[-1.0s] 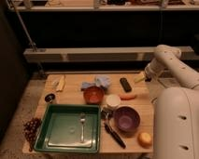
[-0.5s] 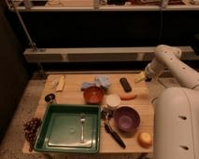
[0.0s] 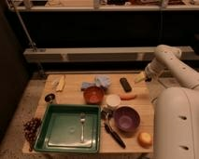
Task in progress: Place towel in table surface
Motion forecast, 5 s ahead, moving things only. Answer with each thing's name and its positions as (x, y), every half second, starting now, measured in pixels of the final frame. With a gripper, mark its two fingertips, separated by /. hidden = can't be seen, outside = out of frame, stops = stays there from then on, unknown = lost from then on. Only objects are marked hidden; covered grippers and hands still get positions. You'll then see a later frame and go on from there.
robot's right gripper: (150, 82)/(135, 83) (150, 82)/(135, 83) (150, 82)/(135, 83) (150, 81)/(134, 82) (149, 71)/(132, 75) (149, 70)/(132, 74) (137, 64)/(121, 70) (121, 64)/(107, 72) (115, 69)/(103, 79) (110, 71)/(97, 81) (108, 73)/(95, 83)

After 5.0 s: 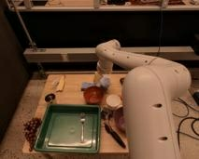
crumpled pale blue towel: (102, 81) (102, 81) (102, 82) (102, 80) (104, 71) (98, 66) (88, 69) (78, 72) (72, 74) (69, 73) (67, 77)
robot's right gripper: (108, 73)/(95, 83) (106, 76)/(94, 86) (105, 80)/(97, 86) (103, 81)/(102, 81) (106, 72)/(106, 72) (99, 68)/(98, 69) (84, 71)/(83, 72) (74, 76)/(73, 76) (74, 76)/(74, 76) (70, 73)/(69, 74) (68, 77)/(67, 77)

